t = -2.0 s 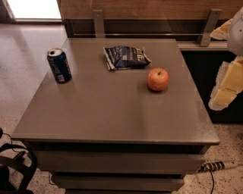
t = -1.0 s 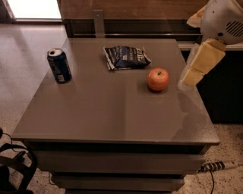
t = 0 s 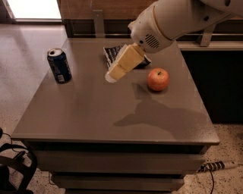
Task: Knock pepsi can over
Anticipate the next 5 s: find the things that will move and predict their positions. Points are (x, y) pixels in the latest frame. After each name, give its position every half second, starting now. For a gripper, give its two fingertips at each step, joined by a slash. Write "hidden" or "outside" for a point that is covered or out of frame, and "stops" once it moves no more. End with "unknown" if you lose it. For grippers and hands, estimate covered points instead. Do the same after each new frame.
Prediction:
robot gripper: (109, 79)/(129, 26) (104, 76)/(125, 23) (98, 74)/(121, 27) (88, 72)/(114, 32) (78, 72)/(106, 36) (70, 76)/(98, 41) (61, 80)/(88, 44) (55, 79)/(80, 48) (52, 75)/(69, 52) (49, 72)/(61, 55) (48, 72)/(59, 56)

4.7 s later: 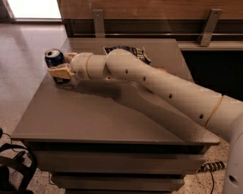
blue pepsi can: (58, 67) (57, 67) (59, 65) (63, 61) (67, 57) (71, 56) (74, 58) (72, 63) (69, 68) (67, 72) (65, 74)
robot gripper: (49, 72)/(60, 56) (47, 72)/(58, 56) (50, 70)/(61, 54) (54, 66)/(64, 50) (59, 63)/(68, 46) (64, 63)/(71, 47) (66, 66)/(73, 50) (65, 71)/(71, 55) (63, 77)/(69, 60) (62, 81)/(67, 65) (60, 83)/(65, 67)

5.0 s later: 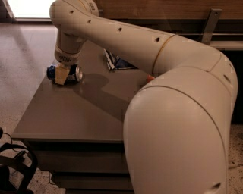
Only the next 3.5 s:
robot gripper: (60, 83)/(65, 67) (60, 83)/(65, 67) (60, 83)/(65, 65) (59, 82)/(66, 60) (58, 81)/(69, 52) (57, 80)/(71, 43) (61, 69)/(77, 30) (70, 56)/(89, 17)

